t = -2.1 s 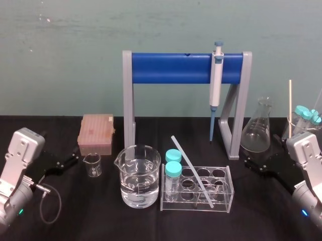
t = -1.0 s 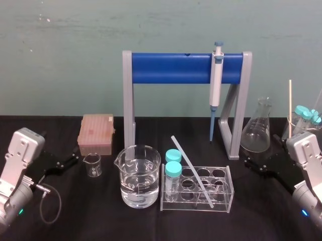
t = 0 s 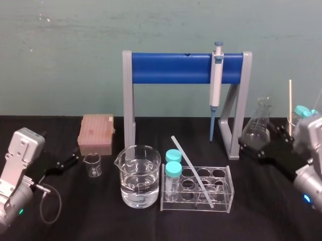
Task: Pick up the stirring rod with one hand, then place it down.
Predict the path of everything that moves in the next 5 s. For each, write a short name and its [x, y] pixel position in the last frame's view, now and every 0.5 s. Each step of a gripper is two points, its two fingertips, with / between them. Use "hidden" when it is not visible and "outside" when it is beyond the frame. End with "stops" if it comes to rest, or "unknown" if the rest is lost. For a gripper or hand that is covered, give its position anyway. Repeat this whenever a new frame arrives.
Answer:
white stirring rod: [193, 172] [193, 172] [193, 172] [193, 172] [193, 172] [193, 172] [193, 172] [193, 172] [194, 169] [197, 155] [212, 119]
robot's right gripper: [239, 138]/[266, 125] [197, 109]/[216, 99] [162, 141]/[177, 124] [157, 149]/[173, 132] [157, 154]/[173, 137] [157, 154]/[174, 137] [160, 150]/[170, 140] [165, 147]/[168, 144] [167, 143]/[169, 142] [175, 125]/[177, 124] [195, 91]/[197, 89]

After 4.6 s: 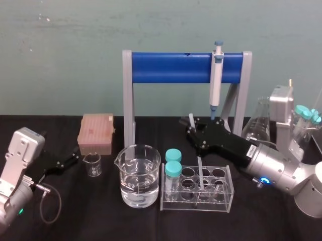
white stirring rod: [198, 152] [216, 111] [227, 86] [228, 88] [227, 89] [226, 90] [226, 92] [225, 94] [215, 122] [207, 145] [204, 154]
robot's right gripper: [178, 122]/[179, 120] [201, 78]/[202, 76] [216, 47]/[218, 45] [216, 51]/[218, 49] [215, 52]/[216, 50] [214, 53]/[216, 51] [214, 54]/[216, 52] [212, 57]/[214, 55] [197, 92]/[199, 91] [192, 114]/[193, 113] [188, 123]/[189, 122]

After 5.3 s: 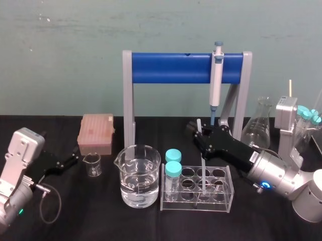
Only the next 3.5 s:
white stirring rod: [202, 157] [200, 163] [200, 164] [201, 164] [201, 167] stops
robot's right gripper: [186, 126]/[187, 125] [184, 132]/[185, 130] [183, 133]/[185, 132] [180, 134]/[186, 128] [175, 138]/[189, 124] [177, 136]/[194, 120] [229, 123]/[256, 114] [239, 140]/[266, 134]

